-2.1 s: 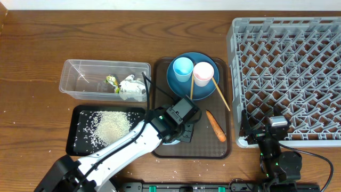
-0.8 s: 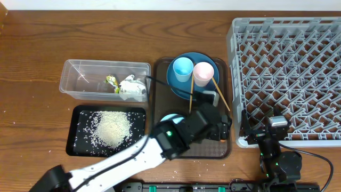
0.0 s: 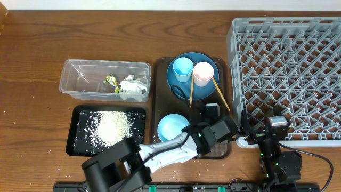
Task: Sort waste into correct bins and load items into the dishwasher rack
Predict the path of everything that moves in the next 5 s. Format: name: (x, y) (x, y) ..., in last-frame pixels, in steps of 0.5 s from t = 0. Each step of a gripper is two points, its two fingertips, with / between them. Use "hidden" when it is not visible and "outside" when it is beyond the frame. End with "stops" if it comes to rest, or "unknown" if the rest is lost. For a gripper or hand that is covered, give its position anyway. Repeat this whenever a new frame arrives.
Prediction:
robot's left gripper: (211, 129)/(227, 128) (205, 130)/(221, 129) (201, 132)/(216, 131) (200, 132)/(216, 131) (205, 130)/(220, 129) (202, 134)/(212, 133) (204, 134)/(211, 133) (206, 128)/(212, 128) (141, 122)/(148, 121) (126, 131)/(132, 130) (127, 133)/(133, 132)

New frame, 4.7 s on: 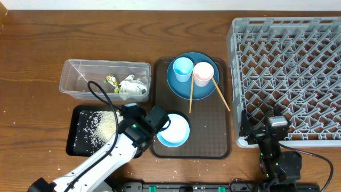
robot's left gripper: (127, 133)/(133, 131) (126, 134)/(133, 132) (126, 134)/(133, 132) (151, 111)/(160, 111) (155, 108)/(173, 109) (153, 111)/(172, 112) (153, 109)/(173, 110) (122, 100)/(141, 93) (110, 103)/(133, 93) stops
robot's right gripper: (244, 111)/(273, 108) (244, 111)/(273, 108) (244, 111)/(273, 108) (244, 111)/(273, 108) (244, 111)/(273, 108) (244, 111)/(273, 108) (248, 111)/(276, 109) (232, 96)/(254, 97) (195, 100)/(206, 100) (189, 102)/(195, 103) (188, 105)/(195, 106)

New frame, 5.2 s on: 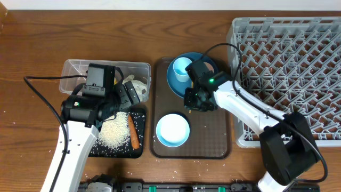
wooden chopstick: (192, 89) (189, 89) (190, 87) (200, 69) (227, 66) (241, 70) (242, 75) (244, 81) hidden hidden hidden
robot's right gripper: (187, 105)/(192, 106) (188, 106)/(188, 106) (189, 105)/(189, 105) (200, 95)/(200, 95) (233, 92)/(233, 92) (250, 92)/(250, 92) (250, 93)/(250, 93) (247, 96)/(250, 96) (245, 97)/(253, 96) (233, 91)/(241, 90) (223, 93)/(231, 92)

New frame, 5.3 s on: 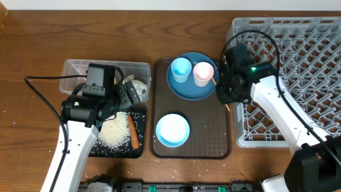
wooden chopstick: (219, 91) (218, 91) (217, 91) (219, 84) (223, 79) (235, 74) (244, 72) (247, 73) (245, 84) stops
robot's right gripper: (219, 98)/(228, 96) (218, 106)/(226, 104) (222, 104)/(223, 104) (223, 104)/(223, 104) (229, 94)/(229, 94) (244, 92)/(244, 92) (251, 91)/(251, 91) (250, 91)/(253, 91) (246, 92)/(256, 92) (242, 93)/(251, 93) (221, 95)/(232, 95)

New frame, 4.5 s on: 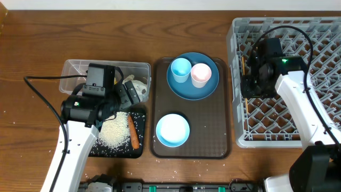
robot's left gripper: (109, 103)/(134, 92) (109, 103)/(134, 92) (109, 103)/(134, 92) (104, 102)/(129, 90) (87, 106)/(111, 91) stops
robot's right gripper: (242, 93)/(251, 93) (221, 95)/(232, 95) (198, 104)/(207, 101) (162, 126)/(171, 121) (150, 138)/(160, 130) (156, 141)/(161, 138) (158, 142)/(162, 139) (160, 143)/(164, 140) stops

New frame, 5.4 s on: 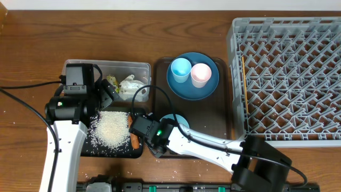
light blue bowl: (173, 130) hidden hidden (201, 88) (259, 43) (263, 31) (258, 36) (266, 41) (267, 46) stops
robot's right gripper: (160, 143)/(164, 140) (162, 142)/(162, 142) (165, 143)/(165, 143) (183, 90)/(183, 90) (261, 45)/(261, 45) (266, 35)/(266, 35) (261, 42)/(261, 42) (271, 51)/(271, 51) (288, 61)/(289, 64) (288, 46)/(290, 46) (263, 35)/(264, 35)

